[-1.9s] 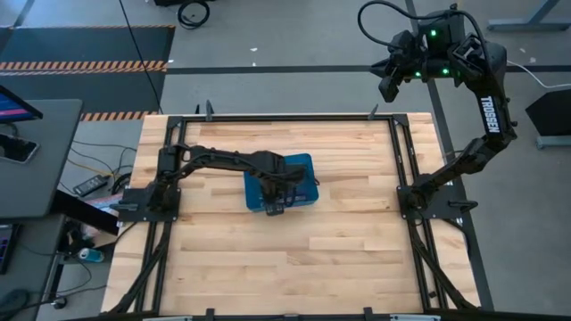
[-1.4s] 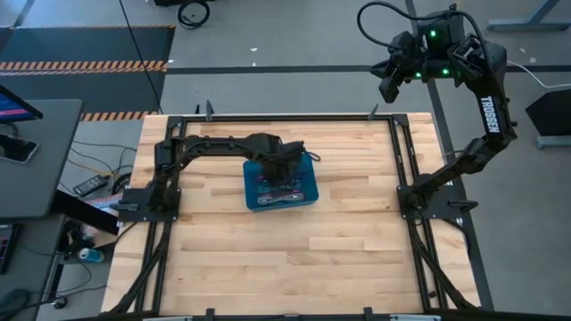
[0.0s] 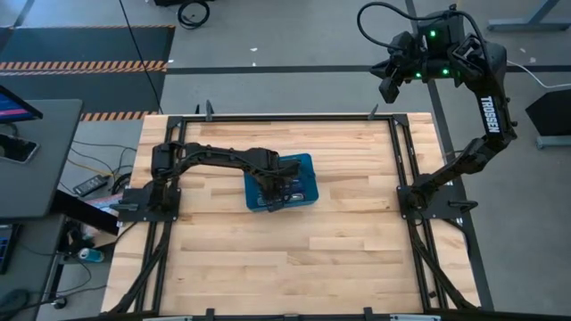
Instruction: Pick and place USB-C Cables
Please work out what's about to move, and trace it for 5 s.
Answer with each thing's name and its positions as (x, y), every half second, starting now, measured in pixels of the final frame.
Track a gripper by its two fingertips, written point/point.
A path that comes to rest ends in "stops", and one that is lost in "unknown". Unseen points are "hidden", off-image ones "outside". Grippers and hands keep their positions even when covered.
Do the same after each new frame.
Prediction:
robot's left gripper: (271, 192)/(273, 198) (273, 169)/(276, 176) (269, 165)/(272, 172) (266, 167)/(268, 174) (269, 171)/(271, 178) (271, 176)/(272, 177) (290, 172)/(290, 172) (276, 180)/(276, 181) (281, 180)/(281, 182) (278, 168)/(280, 174) (279, 143)/(279, 143)

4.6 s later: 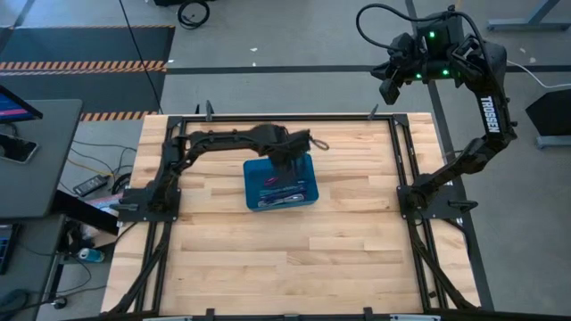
blue plastic tray: (280, 182) (280, 182) (280, 182) (282, 189) (287, 202) (289, 208) stops
red USB-C cable: (282, 176) (282, 176) (282, 176) (283, 182) (288, 195) (289, 200) stops
white USB-C cable: (281, 199) (281, 199) (281, 199) (284, 208) (288, 222) (289, 228) stops
purple USB-C cable: (283, 193) (283, 193) (283, 193) (285, 201) (290, 215) (291, 220) stops
robot's left gripper: (282, 160)/(283, 167) (278, 141)/(278, 141) (277, 149)/(277, 149) (281, 164)/(281, 164) (294, 176)/(294, 176) (297, 182)/(297, 182) (303, 180)/(303, 180) (281, 177)/(281, 177) (268, 197)/(268, 197) (266, 193)/(266, 193) (253, 198)/(253, 198)

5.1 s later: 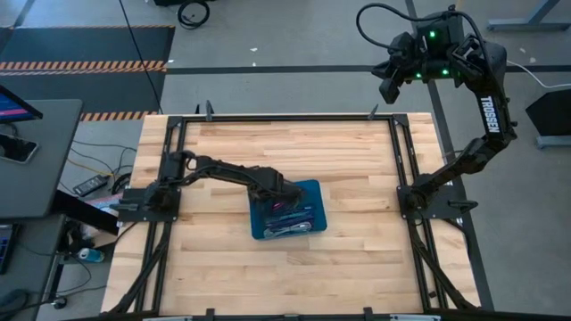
robot's left gripper: (253, 195)/(253, 195) (255, 182)/(255, 182) (293, 167)/(293, 167) (322, 159)/(322, 159) (279, 128)/(279, 128) (220, 109)/(220, 109) (202, 132)/(202, 132) (198, 128)/(198, 128) stops
robot's right gripper: (371, 73)/(373, 70) (371, 74)/(373, 71) (375, 81)/(376, 78) (377, 82)/(379, 79) (377, 80)/(379, 77) (375, 83)/(376, 82) (343, 120)/(343, 120) (310, 179)/(310, 179) (312, 197)/(312, 197) (316, 199)/(316, 199) (319, 196)/(319, 196)

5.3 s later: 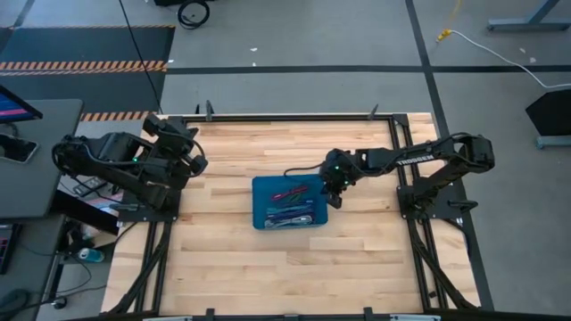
robot's left gripper: (197, 129)/(197, 129) (194, 132)/(194, 132) (203, 154)/(203, 154) (209, 161)/(210, 162) (205, 152)/(206, 153) (205, 153)/(207, 154) (210, 157)/(211, 158) (208, 157)/(210, 158) (213, 162)/(215, 164) (212, 159)/(214, 161) (220, 167)/(221, 170)
robot's right gripper: (322, 192)/(322, 192) (306, 176)/(306, 176) (331, 130)/(331, 129) (373, 111)/(373, 110) (406, 105)/(407, 103) (416, 128)/(417, 127) (404, 140)/(404, 138) (374, 146)/(375, 144) (364, 152)/(364, 151) (357, 162)/(357, 160) (358, 158)/(358, 157)

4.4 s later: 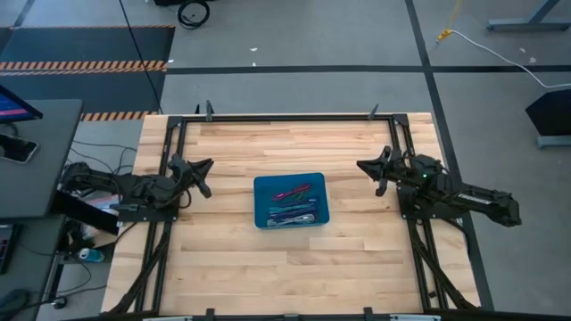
robot's left gripper: (212, 160)/(214, 162) (216, 163)/(218, 165) (224, 168)/(226, 170) (224, 167)/(226, 169) (225, 164)/(226, 167) (226, 169)/(227, 172) (223, 173)/(224, 177) stops

